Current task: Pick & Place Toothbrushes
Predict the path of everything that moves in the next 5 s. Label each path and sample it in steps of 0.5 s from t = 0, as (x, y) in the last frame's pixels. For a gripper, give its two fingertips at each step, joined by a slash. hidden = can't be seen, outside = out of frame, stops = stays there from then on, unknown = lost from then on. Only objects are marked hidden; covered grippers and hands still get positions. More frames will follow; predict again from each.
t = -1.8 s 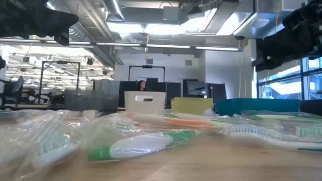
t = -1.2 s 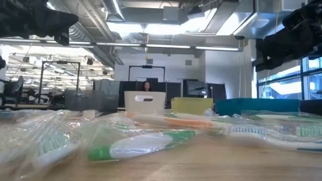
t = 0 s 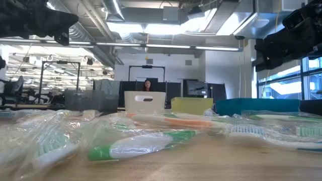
robot's right gripper: (267, 38)/(256, 47) (266, 39)/(257, 46) (265, 39)/(257, 46) (265, 40)/(258, 45) (264, 40)/(258, 45) (265, 39)/(257, 46) (266, 39)/(257, 46) (268, 32)/(256, 41) outside outside outside

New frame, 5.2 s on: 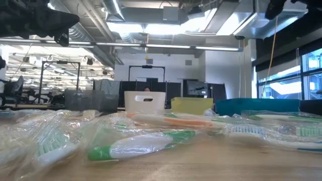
wrapped green and white toothbrush: (286, 119) (286, 119) (286, 119) (286, 119) (286, 119) (286, 119) (287, 119) (286, 103) (263, 74) (245, 52) (246, 49)
robot's right gripper: outside (270, 5)/(263, 18) (295, 39)/(286, 57) (308, 71)/(296, 80) (314, 101)/(294, 104) (309, 122)/(298, 120) (301, 122)/(299, 122) (296, 108)/(296, 108) (251, 63)/(251, 64) (237, 47)/(238, 47) (240, 43)/(240, 43)

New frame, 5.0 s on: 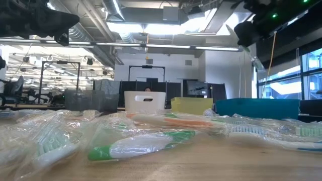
wrapped green and white toothbrush: (246, 49) (248, 61) (250, 74) (253, 87) (255, 99) hidden hidden hidden hidden hidden hidden
robot's left gripper: (79, 20)/(79, 20) (79, 20)/(79, 20) (79, 20)/(79, 20) (79, 20)/(79, 20) (79, 20)/(79, 20) (79, 20)/(79, 20) (79, 20)/(78, 20) (80, 21)/(77, 19) (83, 24)/(78, 19) (88, 31)/(85, 23) (95, 43)/(93, 38)
robot's right gripper: (240, 43)/(240, 43) (242, 61)/(243, 61) (245, 77)/(246, 76) (249, 88)/(250, 88) (250, 101)/(251, 100) (250, 108)/(251, 108) (249, 108)/(251, 108) (248, 109)/(251, 108) (242, 108)/(248, 107) (239, 92)/(243, 92) (240, 87)/(243, 87)

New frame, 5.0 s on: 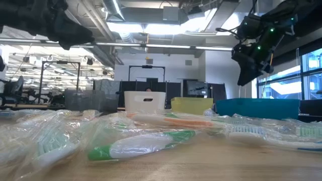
wrapped orange and white toothbrush: (60, 118) (60, 118) (60, 118) (60, 118) (60, 118) (60, 118) (60, 118) (61, 118) (64, 107) (80, 85) (93, 72)
robot's left gripper: (95, 42)/(93, 37) (87, 56)/(84, 50) (76, 80)/(71, 76) (84, 89)/(79, 86) (77, 102)/(67, 101) (72, 116)/(62, 117) (69, 119)/(62, 120) (64, 119)/(62, 119) (65, 108)/(64, 108) (87, 82)/(87, 82) (110, 64)/(110, 64)
robot's right gripper: (239, 86)/(242, 86) (236, 84)/(237, 85) (224, 73)/(225, 74) (220, 66)/(221, 68) (220, 65)/(221, 67) (221, 65)/(221, 66) (220, 65)/(221, 67) (220, 65)/(221, 67) (221, 66)/(221, 67) (223, 68)/(223, 69) (224, 69)/(224, 70)

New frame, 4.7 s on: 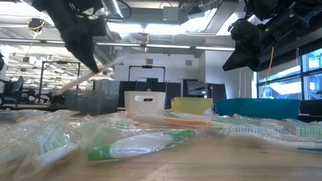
wrapped orange and white toothbrush: (91, 74) (96, 70) (101, 65) (102, 68) (100, 82) (97, 93) (96, 100) (95, 104) (94, 108) stops
robot's left gripper: (99, 72)/(99, 72) (115, 60)/(115, 60) (109, 60)/(110, 59) (105, 70)/(105, 70) (102, 83)/(102, 83) (99, 94)/(100, 95) (98, 98)/(99, 98) (97, 98)/(99, 98) (97, 98)/(101, 99) (106, 90)/(111, 91) (115, 83)/(119, 83)
robot's right gripper: (224, 69)/(224, 70) (224, 70)/(224, 70) (224, 70)/(225, 70) (224, 70)/(225, 70) (224, 70)/(224, 70) (224, 69)/(225, 71) (224, 70)/(224, 70) (225, 67)/(226, 69) (234, 67)/(234, 67) (261, 80)/(261, 81) (274, 78)/(274, 79)

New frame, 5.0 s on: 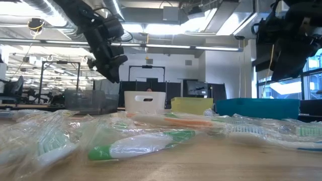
wrapped blue and white toothbrush: (267, 123) (267, 123) (267, 123) (267, 123) (267, 123) (267, 123) (267, 123) (267, 123) (268, 123) (269, 122) (266, 113)
robot's left gripper: (115, 83)/(119, 83) (123, 68)/(126, 67) (121, 72)/(124, 72) (111, 80)/(114, 79) stops
robot's right gripper: (274, 78)/(274, 79) (267, 71)/(267, 71) (268, 73)/(268, 74) (269, 76)/(269, 76) (267, 96)/(267, 96) (246, 106)/(250, 107) (237, 110)/(248, 110) (234, 110)/(242, 110) (235, 123)/(244, 122) (238, 122)/(240, 122) (233, 110)/(235, 111)

